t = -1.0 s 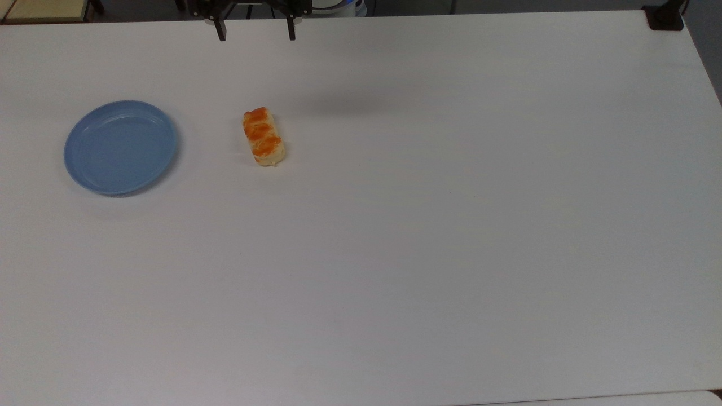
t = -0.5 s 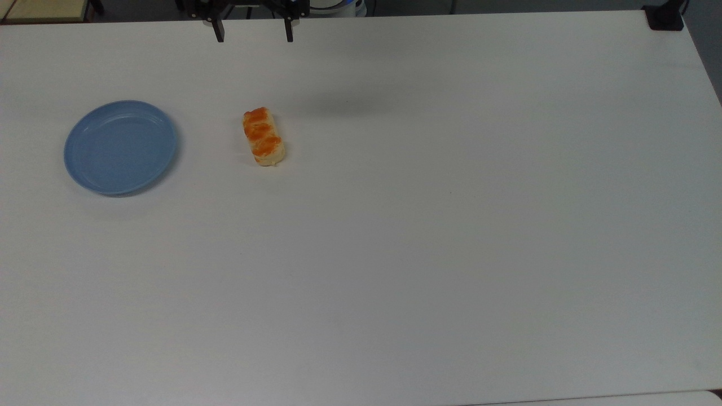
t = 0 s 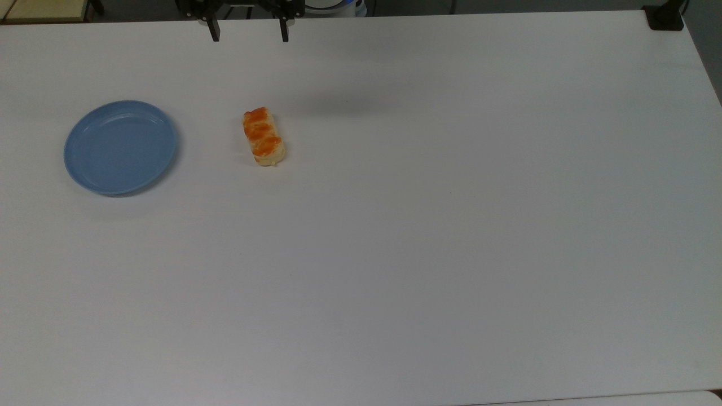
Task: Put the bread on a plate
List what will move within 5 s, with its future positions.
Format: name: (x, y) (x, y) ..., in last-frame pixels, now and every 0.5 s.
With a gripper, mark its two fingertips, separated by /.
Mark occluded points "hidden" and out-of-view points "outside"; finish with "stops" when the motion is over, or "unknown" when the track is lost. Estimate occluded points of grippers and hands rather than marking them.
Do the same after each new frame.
golden bread roll: (264, 136) (264, 136) (264, 136) (264, 136) (264, 136) (263, 135) (196, 125) (134, 136) (124, 148) stops
gripper: (218, 35)/(281, 36) (224, 37)/(285, 37) (209, 73)/(265, 68) (212, 122)/(262, 115) (241, 144)/(287, 134) (255, 140)/(276, 135) (190, 129)/(204, 127) (127, 138)/(143, 139) (110, 149)/(139, 151) (92, 139)/(145, 145) (165, 77)/(221, 82)

